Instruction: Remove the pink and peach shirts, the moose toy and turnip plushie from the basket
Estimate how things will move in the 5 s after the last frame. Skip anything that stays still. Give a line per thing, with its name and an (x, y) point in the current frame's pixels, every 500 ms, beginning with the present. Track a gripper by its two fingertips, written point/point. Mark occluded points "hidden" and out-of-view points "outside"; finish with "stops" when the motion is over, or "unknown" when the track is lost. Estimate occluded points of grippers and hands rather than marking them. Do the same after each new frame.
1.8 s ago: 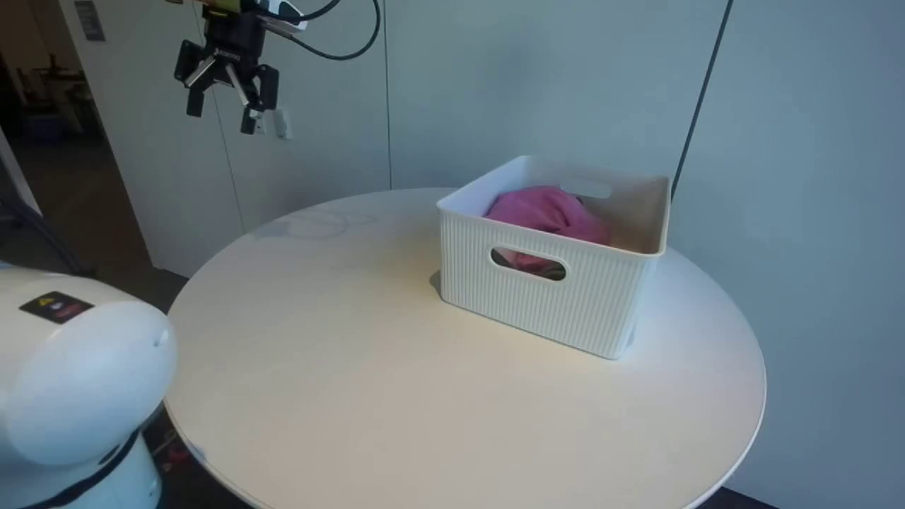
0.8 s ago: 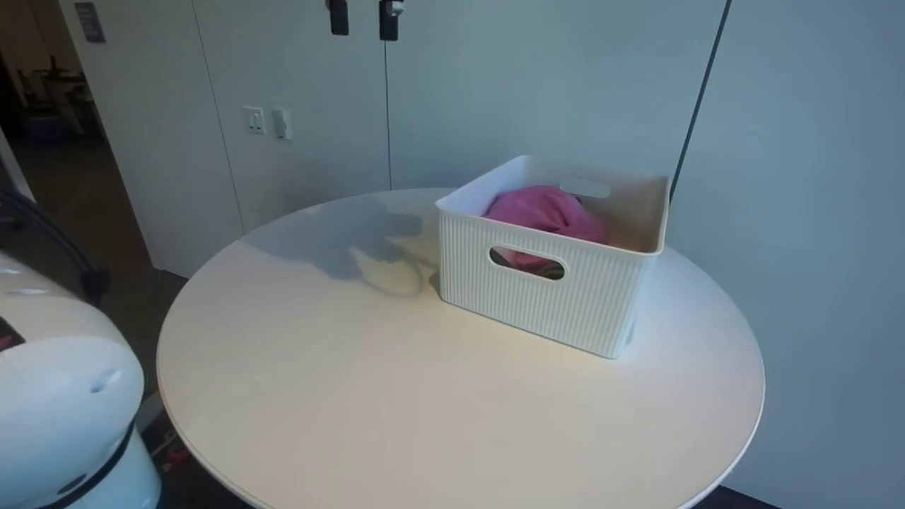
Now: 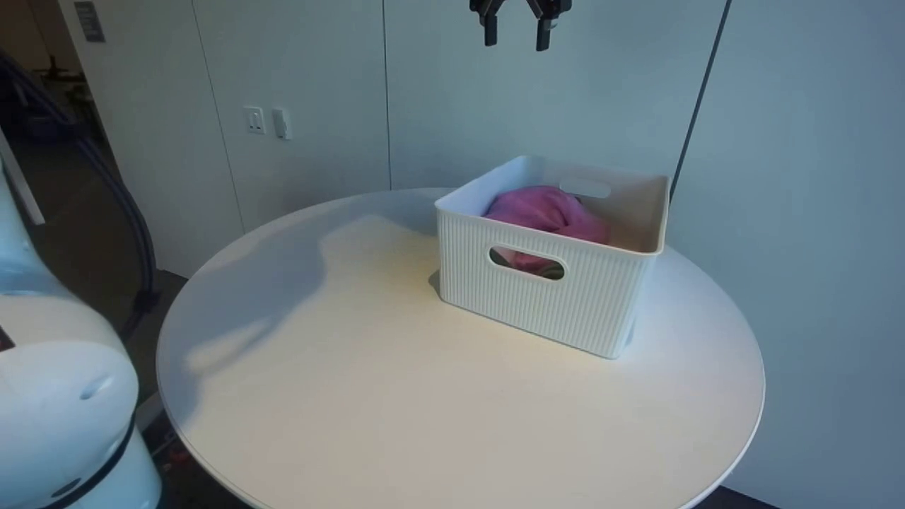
pink shirt: (546, 226) (546, 226) (546, 226) (546, 227) (543, 228) (534, 225) (519, 206) (524, 139) (489, 45) (438, 123) (387, 200)
gripper: (543, 49)/(494, 46) (544, 112)/(505, 97) (537, 164)/(503, 147) (567, 193)/(535, 183) (589, 224)/(557, 203) (587, 241)/(564, 223) (524, 176)/(521, 174) (549, 72)/(545, 72) outside (404, 2)/(400, 1) (392, 111)/(380, 104)

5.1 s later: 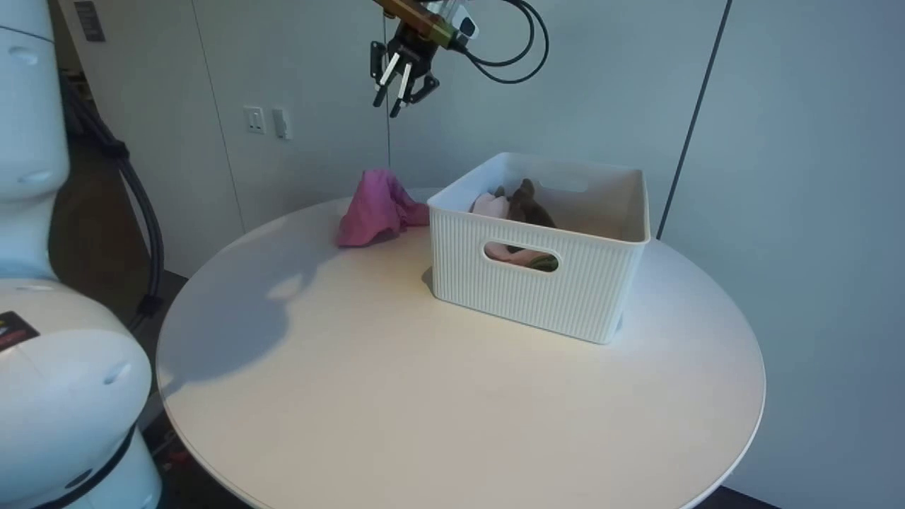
peach shirt: (503, 233) (503, 233) (503, 233) (503, 233) (503, 233) (503, 234) (500, 233) (500, 218) (502, 186) (458, 118) (413, 49)
brown moose toy: (526, 216) (526, 216) (526, 216) (526, 216) (526, 216) (526, 218) (524, 220) (526, 209) (549, 178) hidden hidden
red turnip plushie with green leaves: (546, 266) (546, 266) (546, 266) (546, 266) (546, 266) (544, 265) (539, 260) (530, 250) stops
white plastic basket: (539, 245) (539, 245) (539, 245) (539, 245) (539, 245) (537, 244) (530, 237) (522, 227) stops
gripper: (393, 118)/(378, 108) (453, 61)/(411, 48) (508, 68)/(465, 60) (504, 147)/(470, 136) (518, 180)/(489, 167) (520, 207)/(496, 193) (504, 235)/(486, 219) (495, 224)/(488, 215) (527, 154)/(525, 152) (518, 41)/(514, 40) outside

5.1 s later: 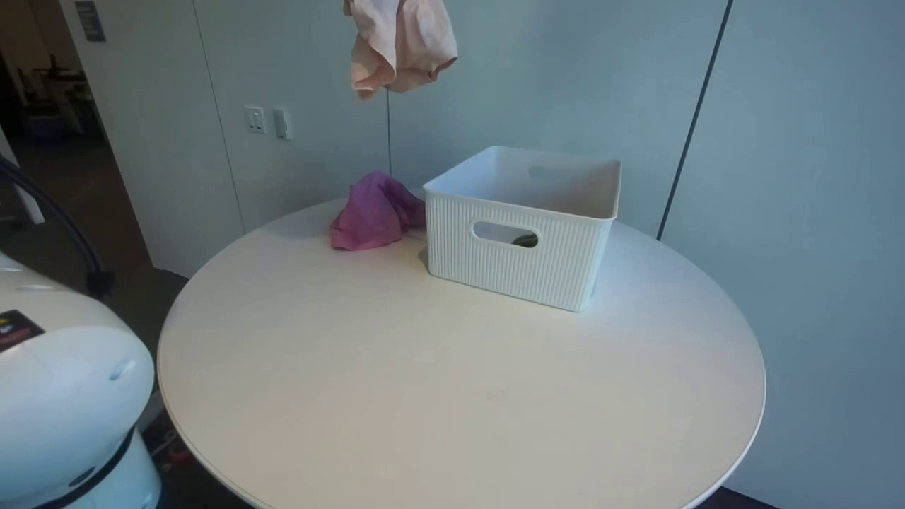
peach shirt: (402, 31) (382, 110) (346, 223) stops
brown moose toy: hidden (407, 88) (407, 201) stops
gripper: outside (387, 47)/(382, 44) (381, 120)/(363, 104) (459, 63)/(415, 43) (529, 86)/(486, 79) (517, 163)/(484, 152) (509, 203)/(479, 193) (541, 205)/(513, 197) (536, 215)/(510, 200) (531, 249)/(506, 232) (528, 256)/(504, 239)

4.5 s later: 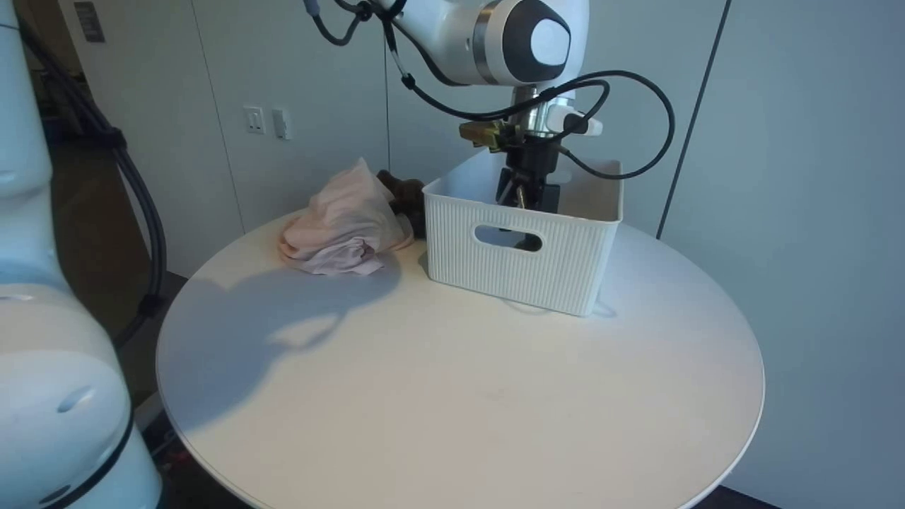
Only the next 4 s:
red turnip plushie with green leaves: (533, 255) (533, 256) (533, 257) (533, 260) (527, 179) (515, 94) (428, 72) (380, 128) (361, 175)
gripper: (531, 249)/(506, 232) (528, 256)/(503, 239) (525, 270)/(509, 256) (524, 266)/(520, 263) (523, 216)/(519, 213) (516, 78)/(511, 77) (420, 47)/(415, 45) (379, 107)/(375, 104) (383, 130)/(363, 112)

